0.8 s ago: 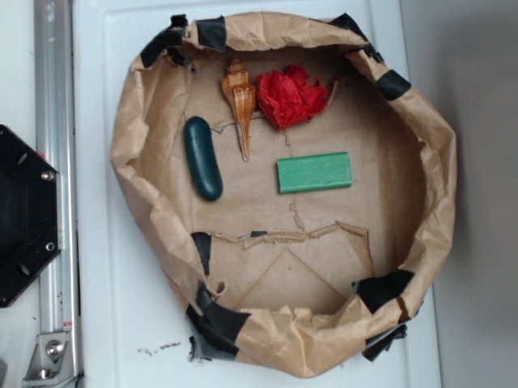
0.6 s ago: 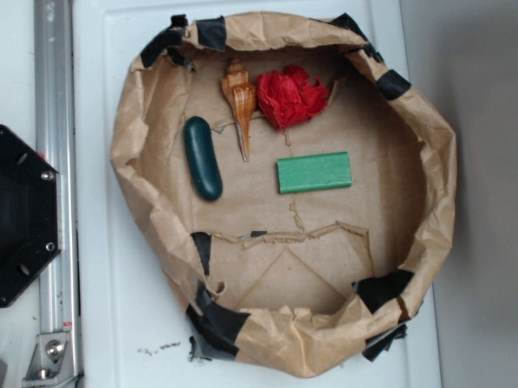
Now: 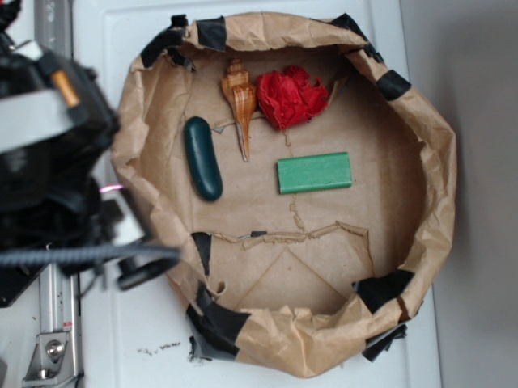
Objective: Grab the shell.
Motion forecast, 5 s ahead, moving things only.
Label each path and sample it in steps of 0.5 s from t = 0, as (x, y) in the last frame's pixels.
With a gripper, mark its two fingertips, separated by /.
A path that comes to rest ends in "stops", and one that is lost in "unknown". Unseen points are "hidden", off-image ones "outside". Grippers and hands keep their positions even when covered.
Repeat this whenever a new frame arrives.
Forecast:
crumpled red paper: (291, 97) (291, 97) (291, 97) (291, 97) (293, 97) (295, 97) (298, 96) (297, 103) (306, 115) hidden hidden
dark green toy cucumber: (202, 158) hidden hidden (202, 158) (202, 158) (202, 158) (202, 158) (200, 162) (197, 165) hidden (189, 168)
black robot gripper: (91, 137)/(47, 191) (207, 104)/(167, 158) (223, 98)/(185, 148) (238, 92)/(202, 137) (244, 90)/(212, 128) (248, 89)/(219, 120) (251, 88)/(227, 112) (243, 94)/(222, 116) (237, 118)/(220, 145) (295, 158)/(280, 192) (350, 179)/(333, 215)

